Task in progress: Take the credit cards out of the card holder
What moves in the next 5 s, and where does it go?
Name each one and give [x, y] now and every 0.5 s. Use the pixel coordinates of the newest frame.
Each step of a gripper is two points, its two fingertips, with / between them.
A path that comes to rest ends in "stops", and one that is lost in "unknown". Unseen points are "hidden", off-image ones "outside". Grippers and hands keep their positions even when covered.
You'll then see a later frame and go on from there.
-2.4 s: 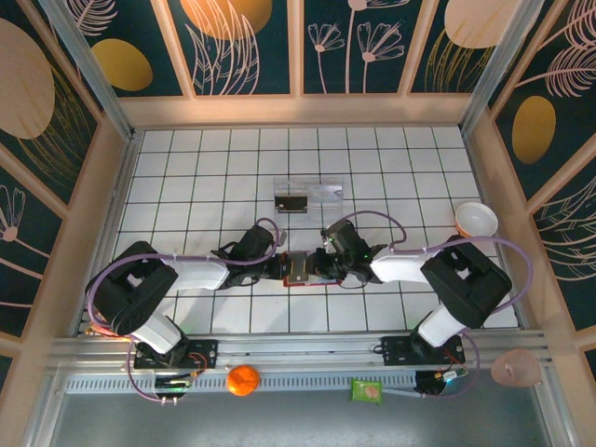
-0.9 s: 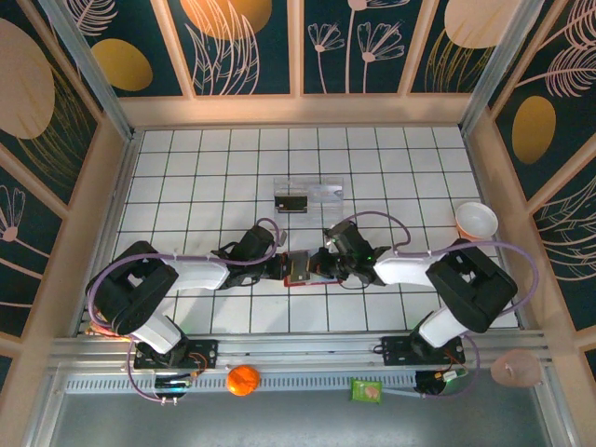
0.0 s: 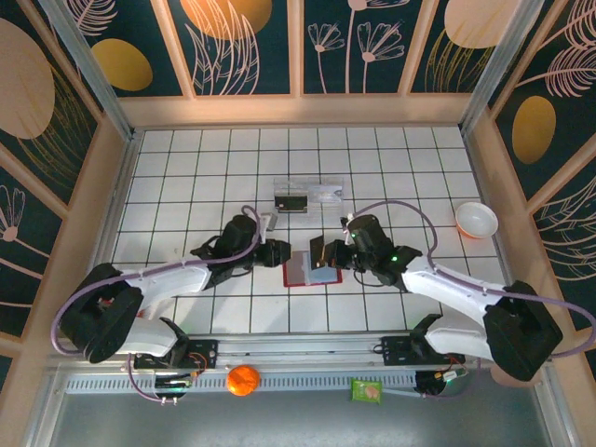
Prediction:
black credit card: [318, 252] [302, 231] [292, 223] [294, 218] [299, 195] [296, 198] [294, 201] stops
robot's left gripper: [284, 250]/[291, 250] [286, 236]/[292, 237] [286, 233]/[288, 233] [289, 230]/[289, 230] [293, 195]/[293, 195] [287, 188]/[287, 188] [284, 197]/[284, 197] stops
robot's right gripper: [324, 254]/[325, 254] [308, 228]/[309, 228] [303, 227]/[303, 227] [306, 233]/[308, 233] [337, 234]/[338, 235] [346, 236]/[347, 236] stops

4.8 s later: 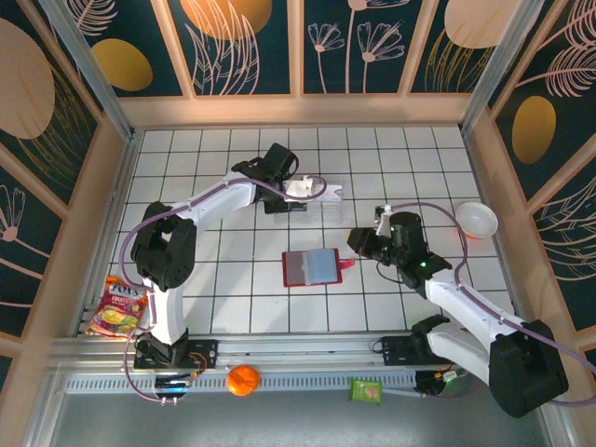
robot's left gripper: [285, 200]/[285, 200] [283, 197]/[283, 200] [282, 180]/[284, 189] [245, 117]/[279, 139] [193, 177]/[228, 173] [151, 197]/[182, 182] [141, 202]/[172, 188] [158, 199]/[191, 193] [153, 209]/[186, 201] stops
robot's right gripper: [347, 236]/[348, 237] [347, 236]/[348, 237] [345, 235]/[349, 237] [343, 229]/[359, 236] [357, 218]/[383, 229] [368, 217]/[395, 231] [376, 207]/[405, 219] [382, 202]/[413, 211] [389, 196]/[420, 205] [414, 191]/[447, 201] [407, 200]/[438, 206]

